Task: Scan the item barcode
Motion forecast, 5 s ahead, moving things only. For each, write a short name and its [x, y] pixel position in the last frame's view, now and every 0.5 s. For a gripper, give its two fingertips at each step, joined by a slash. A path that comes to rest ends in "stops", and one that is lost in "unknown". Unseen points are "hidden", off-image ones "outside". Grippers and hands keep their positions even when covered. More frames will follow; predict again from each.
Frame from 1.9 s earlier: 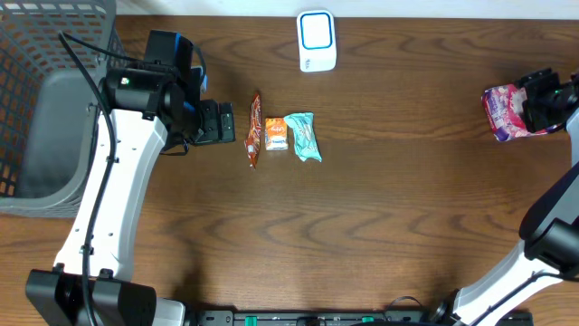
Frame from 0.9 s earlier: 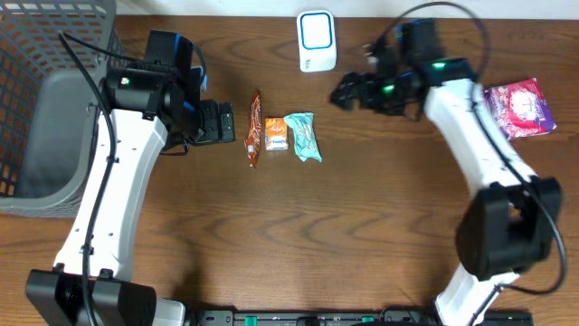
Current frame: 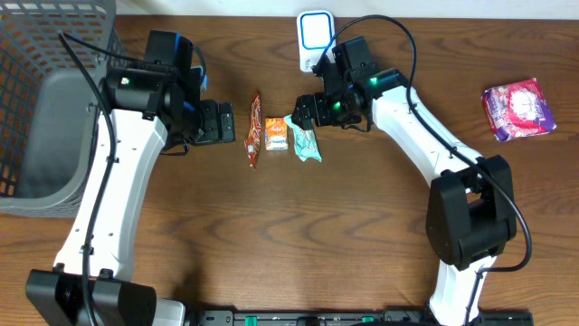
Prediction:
teal packet: [303, 137] [303, 137] [303, 137] [302, 137] [302, 137] [304, 136] [316, 133] [326, 132] [329, 132] [349, 134] [340, 129]
robot's right gripper: [294, 120]/[328, 116] [302, 119]/[327, 116] [300, 127]/[321, 124] [300, 134]/[319, 132] [301, 139]/[316, 138] [300, 139]/[301, 139] [325, 135]/[325, 135] [326, 134]/[326, 135] [329, 134]/[330, 134] [356, 137]/[357, 138] [342, 130]/[343, 131]

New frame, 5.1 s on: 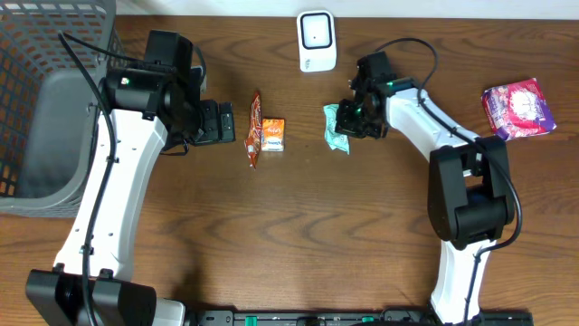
pink and purple packet: [518, 110] [518, 110] [518, 110] [518, 110] [518, 110] [518, 110] [518, 110] [540, 119] [546, 122] stops
teal packet: [337, 128] [331, 104] [329, 78] [327, 51] [338, 35] [401, 68] [464, 100] [500, 112] stops
robot's right gripper: [339, 130]/[340, 130] [335, 114]/[335, 115] [326, 55]/[326, 55] [325, 27]/[326, 27] [330, 36]/[331, 36] [396, 56]/[397, 56] [469, 103]/[469, 103] [504, 113]/[505, 113] [496, 102]/[528, 112] [470, 40]/[509, 54] [356, 68]/[389, 72]

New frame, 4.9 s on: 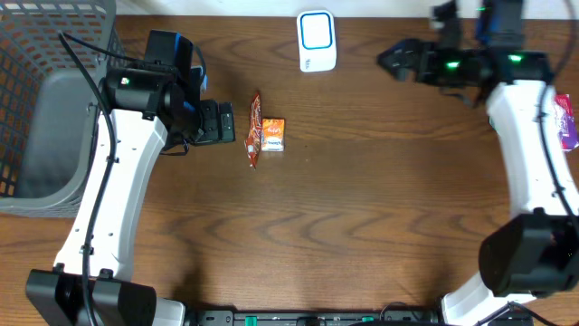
robot's right gripper: [377, 61]/[409, 67] [302, 92]/[338, 86] [281, 99]/[317, 88] [278, 99]/[315, 88] [276, 101]/[312, 89] [274, 105]/[309, 94] [291, 99]/[331, 93] [294, 97]/[335, 94] [299, 96]/[341, 93] [301, 104]/[342, 101] [295, 115]/[335, 113]

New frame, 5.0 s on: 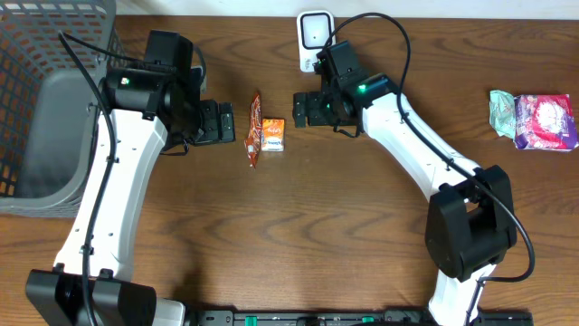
small orange tissue pack: [272, 135] [272, 135] [272, 135] [272, 135] [272, 135] [272, 135] [272, 135] [272, 135] [272, 135] [273, 135] [289, 129]
robot's right gripper: [295, 115]/[335, 113] [292, 111]/[331, 111] [290, 114]/[330, 114] [283, 118]/[322, 116] [284, 122]/[323, 120] [281, 123]/[318, 121] [281, 125]/[304, 125] [272, 127]/[292, 129] [271, 130]/[285, 133] [278, 134]/[278, 134] [294, 127]/[294, 127]

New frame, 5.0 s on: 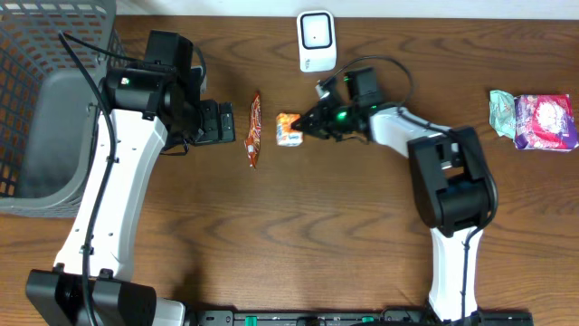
small orange tissue pack: [289, 129] [306, 122] [306, 123] [308, 121] [311, 121] [311, 121] [310, 120] [296, 129] [303, 88] hidden hidden
robot's right gripper: [294, 127]/[294, 127] [309, 120]/[309, 120] [309, 120]/[309, 120] [312, 118]/[312, 118] [314, 118]/[314, 118] [314, 118]/[314, 118] [314, 117]/[314, 117] [300, 125]/[300, 125] [310, 93]/[310, 93] [329, 52]/[329, 52] [322, 22]/[322, 22]

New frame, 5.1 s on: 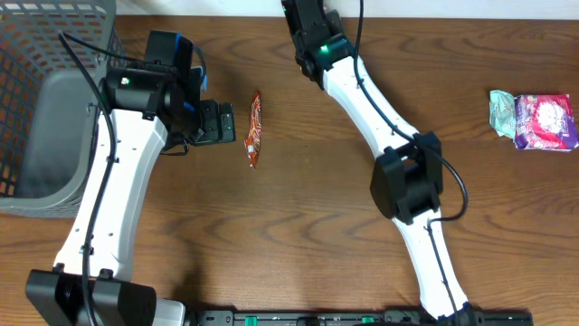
pink and purple packet: [546, 122] [546, 122] [550, 124] [554, 126] [557, 128] stops
teal packet: [504, 114] [504, 114] hidden hidden hidden hidden hidden hidden [518, 120] hidden [518, 120]
small orange tissue pack: hidden hidden hidden hidden [494, 115] [495, 115] [495, 118] [498, 117] [486, 115] [478, 116] [478, 116]
robot's right gripper: [325, 25]/[325, 25] [341, 35]/[341, 35] [435, 43]/[435, 43] [497, 99]/[497, 99] [481, 114]/[525, 112] [475, 78]/[485, 77] [485, 112]/[487, 113] [486, 115]/[493, 117] [446, 91]/[471, 98] [336, 87]/[369, 93] [254, 102]/[290, 100]

